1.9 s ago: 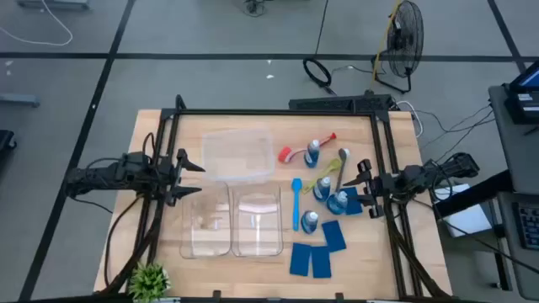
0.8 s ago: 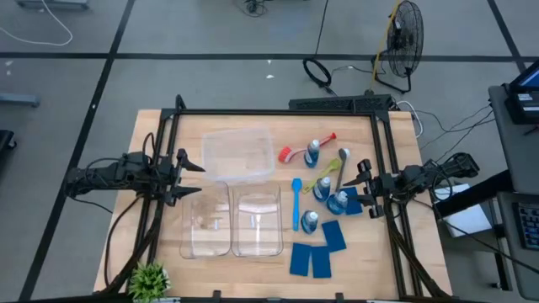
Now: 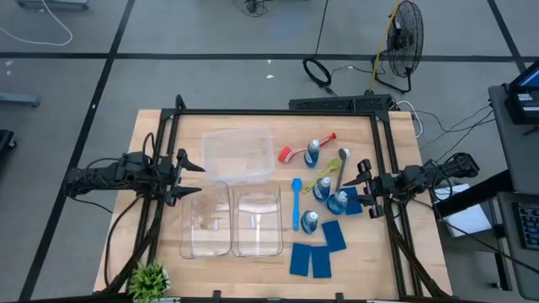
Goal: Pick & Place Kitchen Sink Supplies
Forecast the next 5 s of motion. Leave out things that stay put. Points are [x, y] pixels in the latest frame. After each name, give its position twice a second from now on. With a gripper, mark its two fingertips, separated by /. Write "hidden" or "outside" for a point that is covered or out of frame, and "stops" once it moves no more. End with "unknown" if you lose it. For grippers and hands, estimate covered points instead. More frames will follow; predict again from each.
robot's right gripper: [343, 200]/[341, 191] [343, 200]/[341, 191] [343, 200]/[341, 191] [343, 200]/[341, 191] [346, 197]/[342, 189] [347, 191]/[344, 182] [342, 200]/[339, 181] [356, 206]/[361, 190] [343, 208]/[349, 194] [337, 202]/[345, 189] [338, 198]/[341, 192]

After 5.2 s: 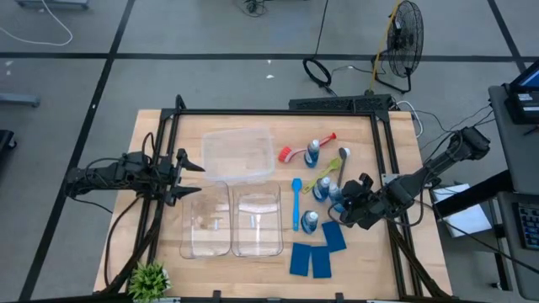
blue dish soap bottle: [337, 199] [336, 199] [331, 200] [319, 196] [309, 193] [304, 192] [304, 192] [304, 191] [298, 180] [259, 146] [226, 140]
robot's left gripper: [206, 172]/[203, 188] [206, 172]/[203, 188] [206, 170]/[202, 187] [201, 161]/[196, 178] [209, 155]/[206, 171] [258, 179]/[254, 197] [296, 183]/[295, 203] [309, 175]/[308, 194] [306, 178]/[305, 183] [257, 136]/[258, 140] [226, 136]/[228, 140]
robot's right gripper: [337, 197]/[339, 194] [334, 198]/[336, 194] [334, 200]/[334, 196] [323, 197]/[323, 191] [312, 198]/[312, 192] [309, 195]/[309, 189] [309, 194]/[309, 189] [309, 194]/[310, 188] [309, 192]/[311, 178] stops

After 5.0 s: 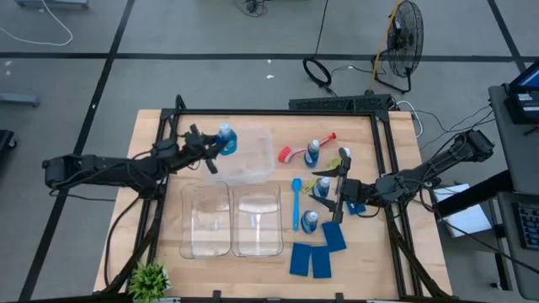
blue dish soap bottle: [226, 140] [223, 146] [223, 151] [216, 178] [211, 151] [212, 154] stops
robot's left gripper: [226, 136]/[228, 140] [223, 144]/[225, 148] [226, 148]/[227, 152] [215, 173]/[216, 177] [212, 147]/[214, 151] [215, 140]/[216, 144] [208, 134]/[214, 140] [208, 133]/[214, 140] [210, 127]/[216, 136] [232, 151]/[235, 163] [235, 149]/[239, 161]
robot's right gripper: [309, 194]/[312, 174] [309, 193]/[312, 174] [309, 193]/[312, 174] [309, 193]/[312, 174] [309, 192]/[313, 173] [309, 192]/[313, 172] [309, 192]/[313, 173] [309, 192]/[313, 173] [309, 191]/[313, 172] [322, 191]/[327, 174] [334, 210]/[340, 196]

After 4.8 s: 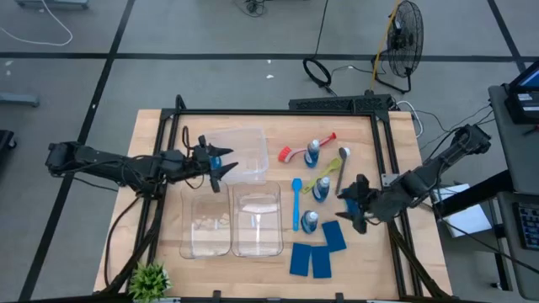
blue dish soap bottle: [321, 189] [321, 189] [318, 187] [321, 181] [319, 183] [314, 177] [303, 179] [299, 182] [294, 184] [290, 186] [290, 186]
robot's left gripper: [234, 150]/[238, 162] [235, 149]/[239, 161] [235, 149]/[239, 161] [235, 150]/[239, 161] [235, 150]/[239, 161] [238, 154]/[241, 165] [272, 165]/[272, 178] [293, 173]/[289, 186] [297, 172]/[294, 185] [299, 182]/[295, 195] [296, 185]/[293, 195]
robot's right gripper: [336, 212]/[339, 198] [325, 203]/[333, 191] [314, 192]/[324, 181] [317, 183]/[326, 175] [316, 183]/[320, 179] [311, 178]/[314, 172] [299, 183]/[302, 177] [296, 184]/[297, 178] [287, 189]/[288, 183] [283, 193]/[284, 187] [284, 193]/[284, 187]

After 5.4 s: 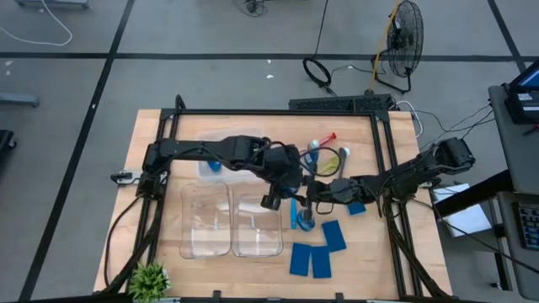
blue dish soap bottle: [289, 185] [263, 145] [253, 143] [246, 144] [243, 146] stops
robot's left gripper: [293, 179]/[290, 189] [265, 133]/[265, 143] [247, 128]/[249, 136] [247, 137]/[249, 144] [244, 142]/[246, 149] [241, 133]/[246, 147] [244, 125]/[250, 139] [248, 134]/[252, 149] stops
robot's right gripper: [283, 194]/[284, 186] [282, 200]/[285, 182] [283, 200]/[285, 183] [282, 199]/[284, 183] [282, 199]/[284, 183] [282, 199]/[284, 183] [289, 188]/[293, 172] [318, 165]/[328, 155] [315, 167]/[326, 158] [308, 163]/[320, 153] [305, 157]/[316, 149]

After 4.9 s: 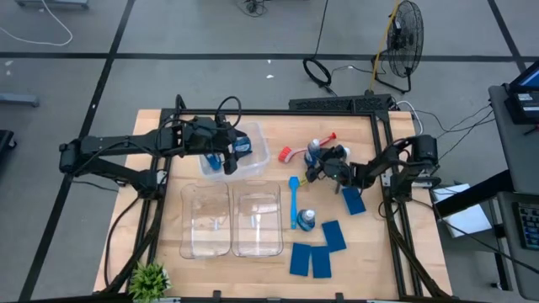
blue dish soap bottle: [312, 153] [313, 151] [310, 152] [302, 164] [301, 167] [301, 170] [292, 164] [277, 154] [260, 148] [241, 149] [226, 150]
robot's left gripper: [247, 135]/[251, 150] [247, 136]/[251, 150] [250, 139]/[255, 153] [283, 143]/[283, 160] [303, 155]/[301, 171] [305, 163]/[303, 178] [303, 168]/[300, 182] [295, 160]/[294, 170] [249, 132]/[252, 141] [233, 138]/[236, 147] [225, 147]/[229, 153]
robot's right gripper: [304, 158]/[316, 149] [308, 155]/[312, 151] [304, 158]/[307, 153] [297, 172]/[298, 166] [297, 173]/[299, 167] [297, 179]/[297, 173] [296, 180]/[297, 174] [295, 181]/[296, 169] stops

